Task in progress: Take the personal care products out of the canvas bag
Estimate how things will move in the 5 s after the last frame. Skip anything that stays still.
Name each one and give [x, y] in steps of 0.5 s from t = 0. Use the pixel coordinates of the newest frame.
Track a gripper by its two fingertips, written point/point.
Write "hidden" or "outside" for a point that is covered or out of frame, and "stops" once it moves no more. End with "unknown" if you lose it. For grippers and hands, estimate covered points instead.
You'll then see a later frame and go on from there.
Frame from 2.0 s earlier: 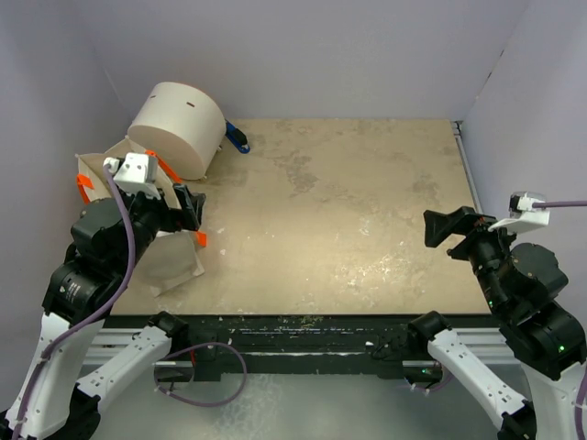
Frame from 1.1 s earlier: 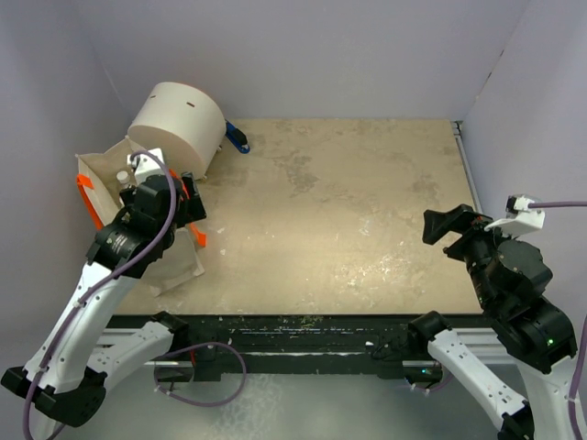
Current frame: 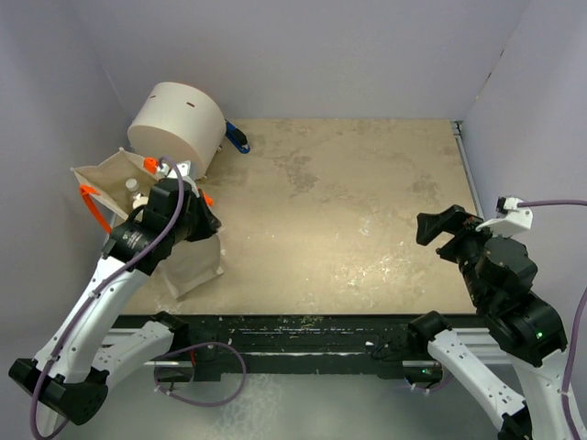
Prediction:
canvas bag with orange handles: [156, 220] [209, 225] [246, 222] [249, 221] [251, 221] [250, 222] [242, 227] [244, 228] [249, 227] stops
white bottle with dark cap: hidden [237, 233] [276, 238] [276, 238] [275, 238] [275, 238] stops
green bottle with cream cap: [149, 211] hidden [234, 230] stops
small clear bottle with white cap: [136, 193] [176, 204] hidden hidden [207, 211] hidden [205, 212] stops
robot's left gripper: [219, 222]/[219, 221] [277, 204]/[278, 204] [309, 190]/[316, 189] [247, 180]/[275, 190] [202, 227]/[233, 217] [221, 240]/[251, 225] [223, 277]/[252, 264] [233, 282]/[260, 270] [240, 279]/[265, 268] stops
robot's right gripper: [419, 213]/[454, 225] [410, 215]/[443, 228] [410, 222]/[441, 234] [377, 223]/[407, 230] [324, 213]/[346, 216] [289, 211]/[313, 211] [285, 263]/[309, 259] [291, 264]/[317, 264] [308, 243]/[340, 244] [256, 213]/[290, 206] [269, 244]/[297, 239]

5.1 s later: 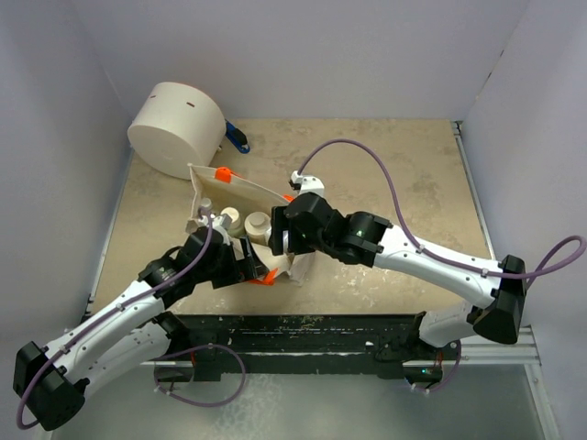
white bottle with dark cap: [293, 241] [293, 243] hidden hidden hidden hidden hidden [299, 240] [303, 233] [313, 219] [327, 192]
robot's right gripper: [270, 243]/[297, 239] [280, 248]/[302, 247] [289, 238]/[306, 239] [285, 234]/[306, 238] [290, 235]/[310, 239] [293, 236]/[311, 241] [295, 235]/[310, 239] [296, 231]/[312, 234] [302, 222]/[319, 226] [310, 211]/[327, 214] [329, 188]/[347, 189]

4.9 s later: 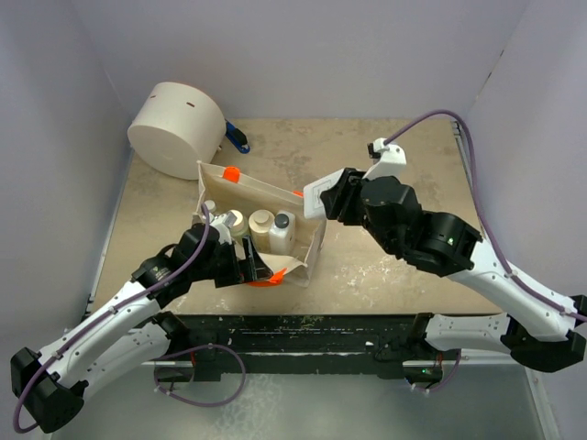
white bottle with dark cap: [327, 192] [340, 191] [356, 190] [359, 187] [356, 191] [357, 191] [357, 191] [357, 191] [357, 191] hidden [357, 191]
robot's left gripper: [247, 278]/[271, 274] [246, 279]/[271, 275] [245, 279]/[270, 275] [240, 274]/[264, 270] [217, 268]/[240, 261] [212, 265]/[237, 255] [210, 273]/[235, 263] [218, 270]/[241, 258] [227, 257]/[249, 245] [237, 262]/[260, 250] [244, 280]/[264, 270]
robot's right gripper: [324, 192]/[342, 193] [368, 186]/[386, 189] [371, 199]/[386, 202] [353, 183]/[368, 183] [349, 188]/[363, 188] [345, 184]/[375, 184] [354, 184]/[387, 186] [341, 215]/[372, 216] [331, 228]/[359, 231] [281, 220]/[307, 217] [255, 234]/[285, 235]

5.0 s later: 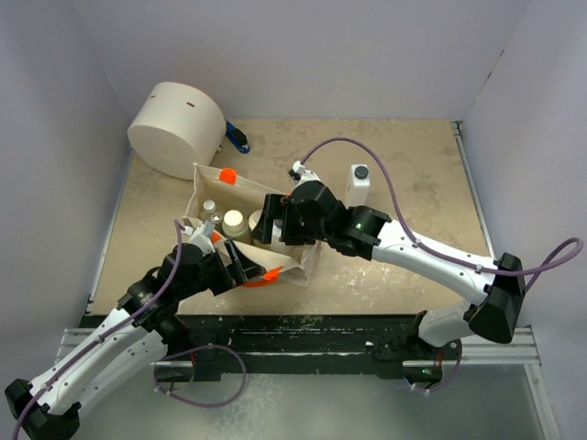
white bottle with dark cap: [283, 233] [283, 233] [284, 233] [286, 233] hidden [283, 230] [285, 217] [341, 190] hidden [384, 203] [378, 191]
robot's left gripper: [243, 279]/[264, 269] [247, 281]/[267, 272] [247, 282]/[268, 272] [247, 282]/[268, 273] [246, 282]/[268, 273] [246, 282]/[268, 273] [245, 284]/[266, 275] [243, 280]/[266, 271] [240, 278]/[264, 270] [233, 272]/[260, 266] [231, 268]/[258, 263]
robot's right gripper: [253, 233]/[283, 234] [263, 226]/[294, 233] [273, 230]/[295, 237] [284, 233]/[300, 237] [281, 235]/[297, 238] [282, 228]/[299, 228] [272, 217]/[288, 215] [343, 195]/[362, 194] [377, 227]/[394, 229] [381, 201]/[396, 204] [373, 189]/[387, 190]

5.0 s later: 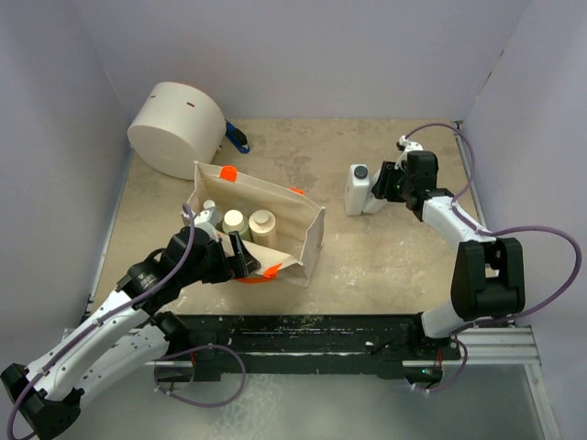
round cream bottle: [262, 230] [262, 230] [262, 230] [262, 230] [262, 230] [262, 230] [262, 230] [262, 230] [262, 230] [262, 227] [263, 210]
robot's left gripper: [231, 268]/[258, 263] [229, 268]/[256, 263] [223, 263]/[251, 259] [204, 255]/[234, 247] [218, 259]/[246, 249] [226, 283]/[251, 270] stops
robot's right gripper: [373, 189]/[387, 190] [373, 190]/[387, 191] [371, 174]/[396, 175] [374, 201]/[398, 206] [325, 220]/[344, 218] [239, 219]/[263, 208] [247, 244]/[277, 228] [250, 235]/[280, 222] [253, 233]/[280, 219] [254, 231]/[274, 220] [257, 206]/[279, 199]

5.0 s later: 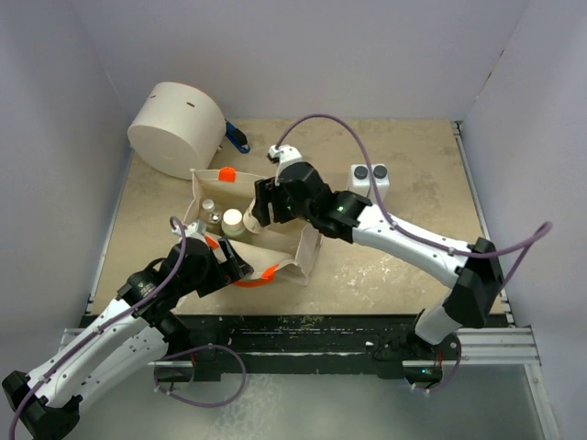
round cream bottle: [260, 212] [288, 192] hidden hidden [403, 199] [399, 196] [400, 196] [400, 195] [400, 195] hidden [400, 195]
robot's left gripper: [225, 281]/[251, 269] [225, 281]/[251, 269] [225, 280]/[251, 268] [225, 279]/[252, 267] [225, 279]/[251, 267] [225, 278]/[252, 267] [225, 278]/[252, 267] [224, 278]/[251, 266] [203, 256]/[233, 242] [199, 272]/[227, 256] [201, 275]/[228, 258]
robot's right gripper: [255, 210]/[277, 202] [290, 187]/[311, 186] [379, 213]/[406, 219] [395, 215]/[420, 224] [399, 201]/[421, 209] [392, 192]/[414, 197] [391, 192]/[414, 198] [392, 190]/[421, 201] [366, 207]/[390, 213] [279, 201]/[304, 193] [226, 234]/[254, 219]

